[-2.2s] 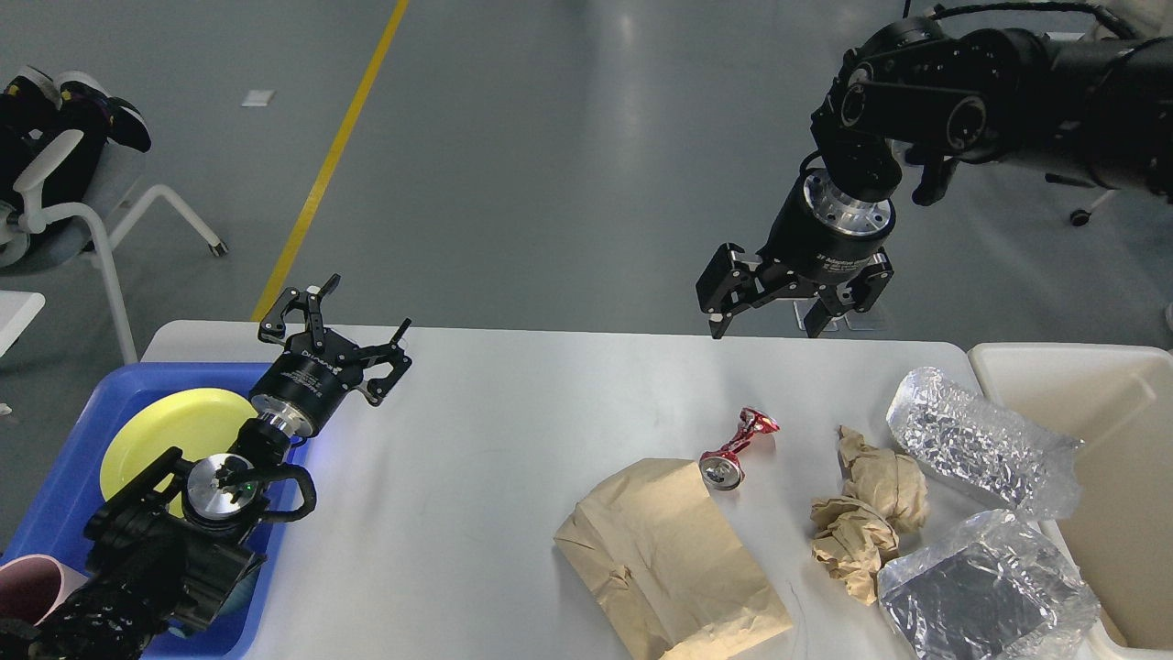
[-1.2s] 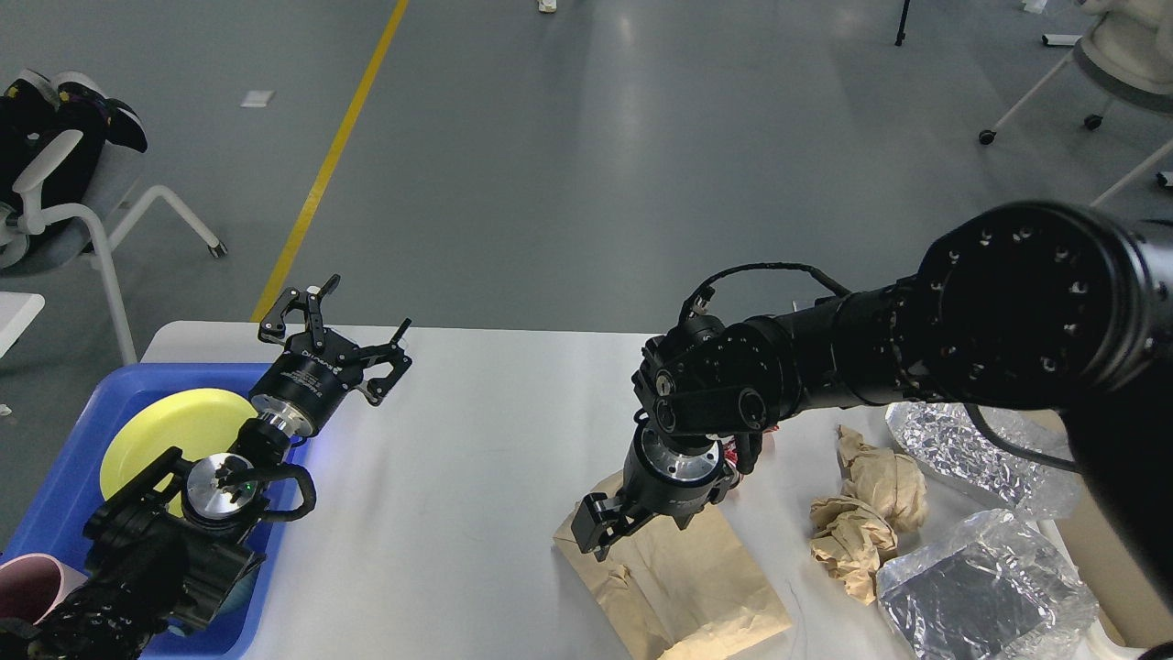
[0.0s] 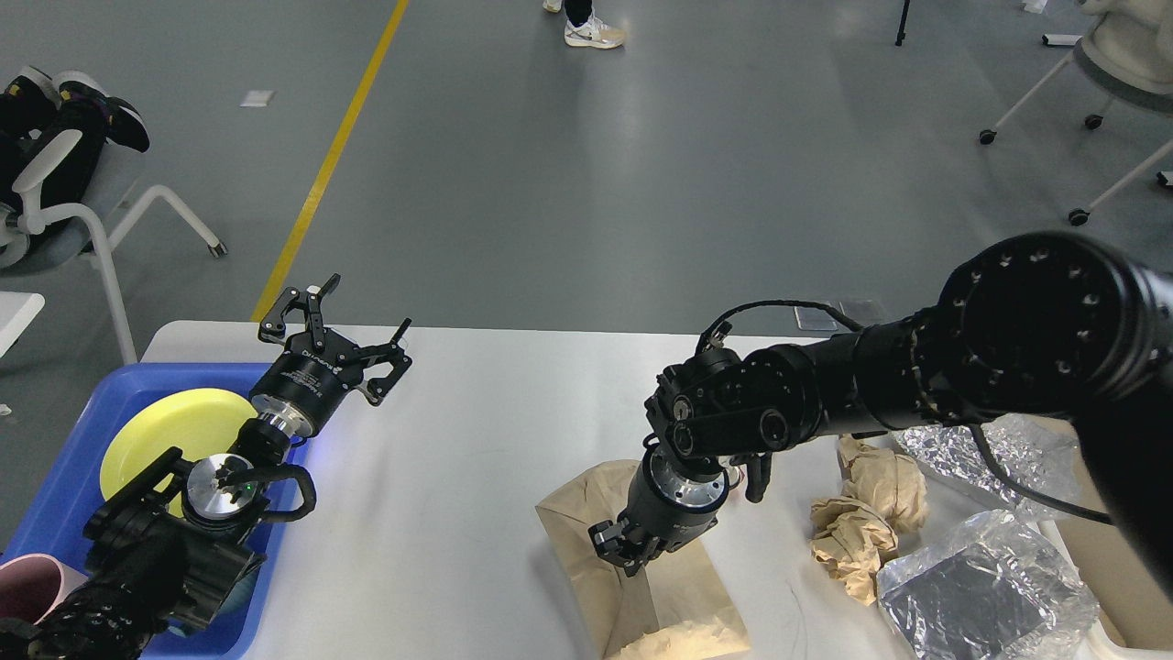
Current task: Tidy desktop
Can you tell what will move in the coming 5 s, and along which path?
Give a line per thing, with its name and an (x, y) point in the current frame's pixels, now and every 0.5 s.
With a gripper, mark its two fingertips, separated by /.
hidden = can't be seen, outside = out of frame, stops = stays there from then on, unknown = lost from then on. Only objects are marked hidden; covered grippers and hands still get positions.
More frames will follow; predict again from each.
brown paper bag: (642, 565) (681, 371) (859, 164) (1157, 383) (1090, 548) (1102, 566) stops
robot's right gripper: (626, 577)/(626, 577) (636, 375)/(636, 375) (881, 167)/(881, 167) outside (1165, 379)/outside (957, 227)/(1032, 259) (831, 216)/(921, 236) (820, 383)/(892, 414) (785, 404)/(851, 437) (718, 421)/(778, 456) (687, 403)/(743, 437)

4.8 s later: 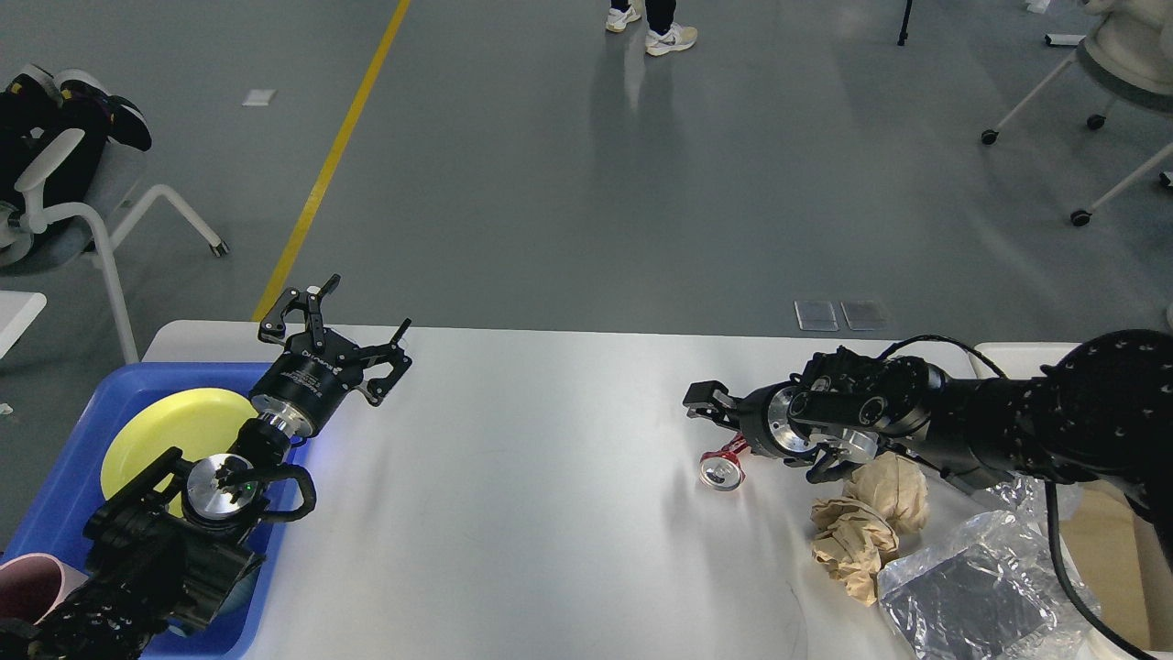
crushed red can: (737, 449) (737, 449) (735, 450) (733, 452) (731, 453) (748, 414) (832, 291) (987, 241) (1121, 416) (1113, 529) (1109, 543)
robot's right gripper: (691, 410)/(748, 444) (694, 408)/(748, 441) (699, 425)/(750, 455) (713, 439)/(735, 451) (723, 449)/(727, 451) (737, 428)/(737, 428) (795, 263)/(795, 263) (931, 197)/(931, 197) (1150, 360)/outside (1123, 387)/outside (914, 276)/(991, 304)

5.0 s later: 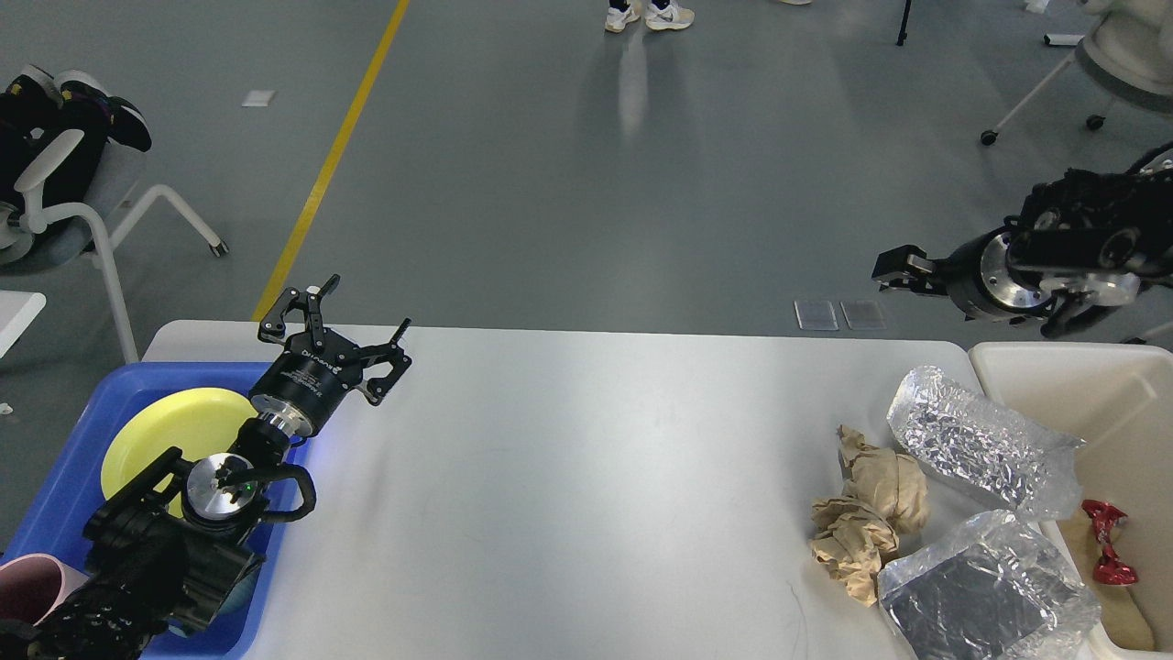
crumpled brown paper ball: (882, 480) (882, 480) (882, 480) (882, 480) (882, 480) (882, 480) (880, 477) (891, 417) (905, 277) (1095, 313) (1170, 446)
robot's right gripper: (911, 276)/(988, 304) (815, 314)/(907, 328) (817, 415)/(897, 439) (858, 451)/(933, 475) (849, 462)/(921, 484) (859, 475)/(930, 495) (875, 487)/(875, 487) (864, 423)/(864, 423) (876, 267)/(876, 267) (1069, 288)/(1069, 288) (1167, 389)/outside

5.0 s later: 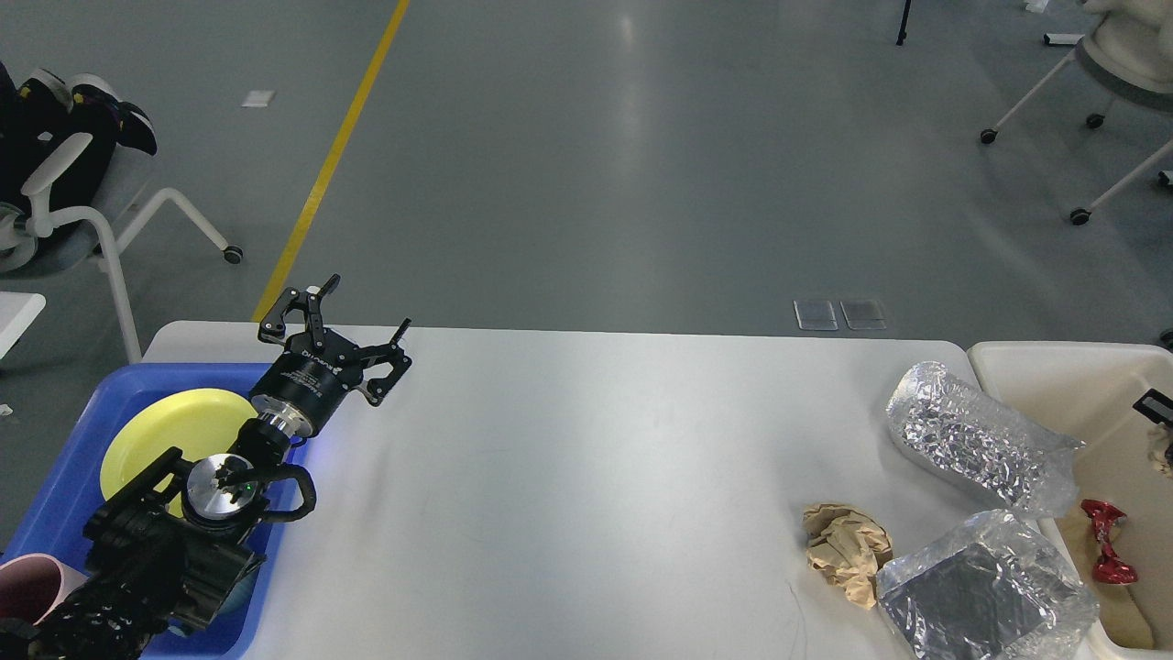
long crinkled silver foil bag: (981, 438) (981, 438) (981, 438) (981, 438) (981, 438) (981, 438) (981, 438) (981, 438) (979, 437) (942, 413) (904, 374)
robot's right gripper: (1166, 390)/outside (1121, 384)/outside (1004, 322)/(1075, 365) (822, 203)/(904, 236) (960, 303)/(1042, 339) (1031, 448)/(1103, 497) (1016, 475)/(1088, 522) (1049, 481)/(1088, 512) (1035, 477)/(1068, 503) (1012, 469)/(1012, 469) (979, 424)/(979, 424)

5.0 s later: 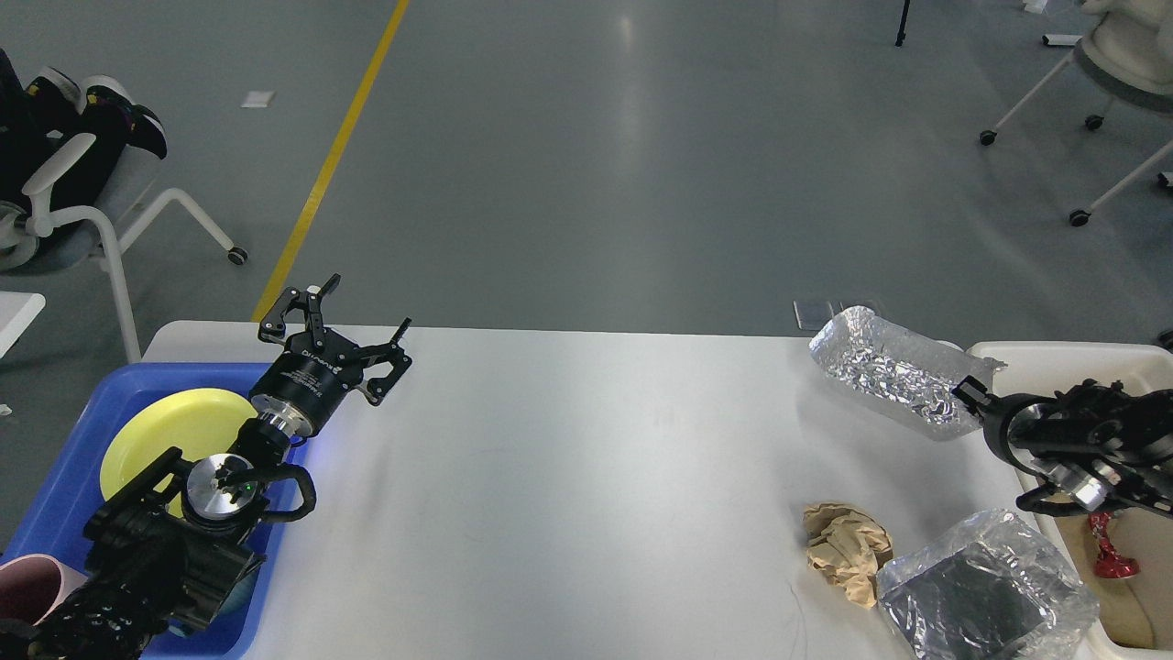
long crinkled silver foil bag: (900, 370) (933, 248) (955, 117) (1019, 312) (1093, 572) stops
robot's right gripper: (979, 413)/(979, 413) (1017, 286)/(1017, 286) (1047, 151)/(1047, 151) outside outside (986, 272)/(1056, 310) (773, 324)/(857, 340) (746, 275)/(838, 290) (900, 472)/(984, 504) (943, 526)/(1021, 566) (928, 516)/(1004, 557)

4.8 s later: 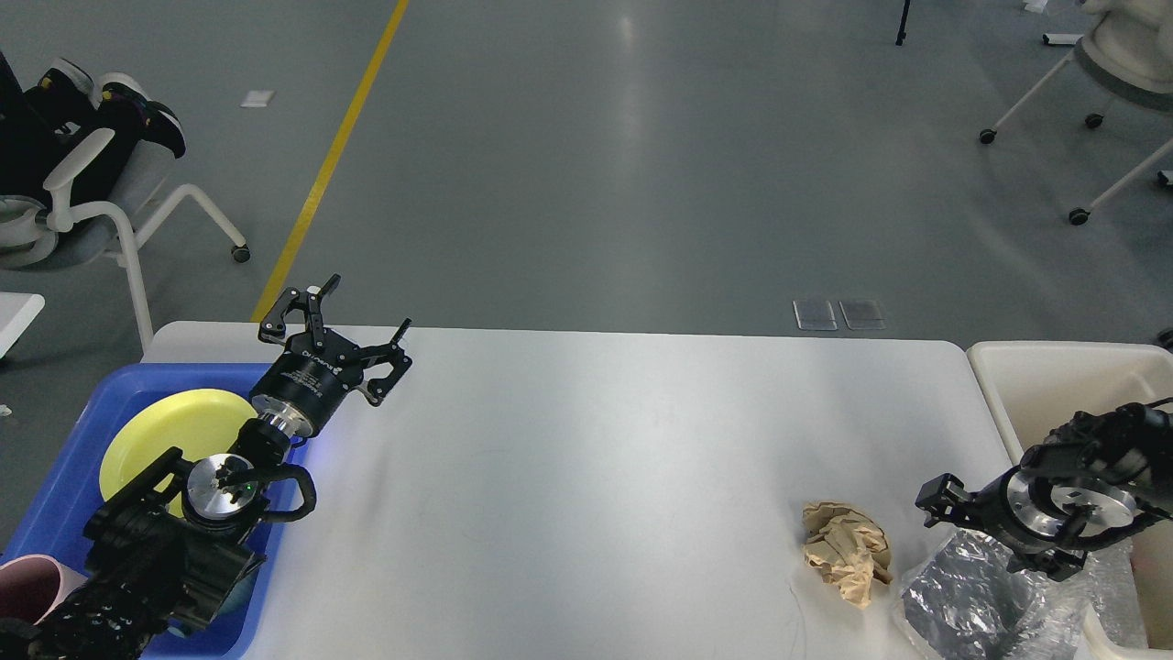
wide silver foil bag: (999, 601) (993, 607) (1026, 623) (1049, 552) (1065, 423) (1116, 285) (1162, 376) (1156, 469) (1124, 515) (1107, 539) (1107, 539)
robot's right gripper: (929, 520)/(1004, 561) (940, 534)/(997, 566) (978, 568)/(978, 568) (982, 546)/(982, 546) (1000, 349)/(1000, 349) (1090, 112)/(1090, 112) outside outside (1009, 271)/(1075, 316) (837, 237)/(916, 269) (804, 369)/(888, 387)

